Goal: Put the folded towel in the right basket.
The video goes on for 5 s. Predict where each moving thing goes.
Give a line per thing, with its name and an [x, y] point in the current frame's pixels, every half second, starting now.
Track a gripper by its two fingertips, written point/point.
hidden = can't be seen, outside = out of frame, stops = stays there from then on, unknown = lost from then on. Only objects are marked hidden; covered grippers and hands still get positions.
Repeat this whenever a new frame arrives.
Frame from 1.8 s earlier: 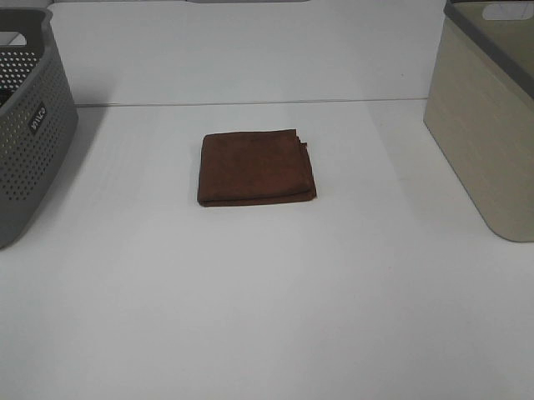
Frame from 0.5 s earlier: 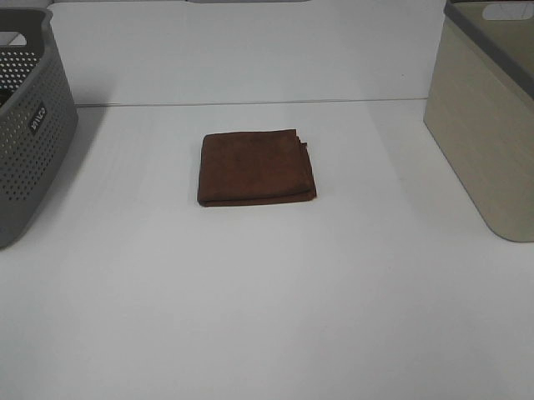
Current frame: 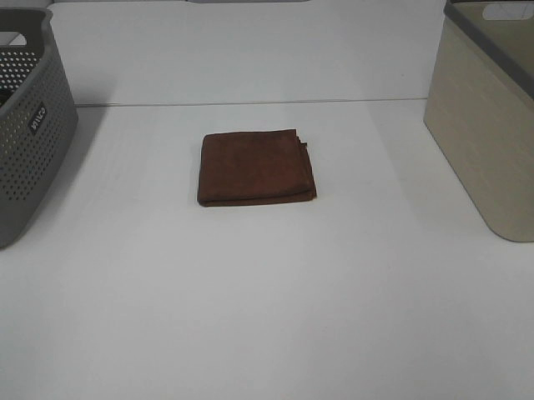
black robot gripper: outside outside outside outside outside outside outside outside outside [315, 66]/[358, 71] [292, 118]/[333, 128]

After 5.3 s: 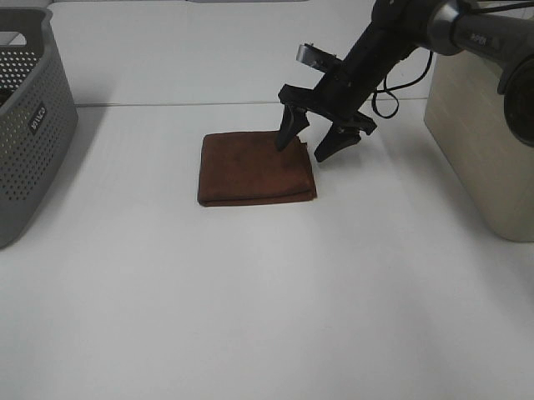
folded brown towel: [255, 168] [255, 167] [249, 167] [291, 110] [332, 52] [378, 11] [439, 34] [501, 56] hidden hidden hidden
black robot gripper: [279, 148]/[319, 160] [279, 156]/[313, 170] [279, 164]/[287, 162] outside outside outside outside outside outside [435, 1]/[493, 7] [480, 53]/[519, 57]

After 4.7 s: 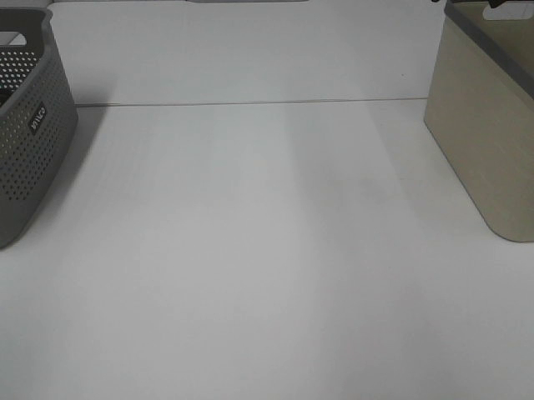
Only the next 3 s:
black robot gripper: [435, 1]/[493, 7] [503, 79]/[531, 82] outside outside outside outside outside

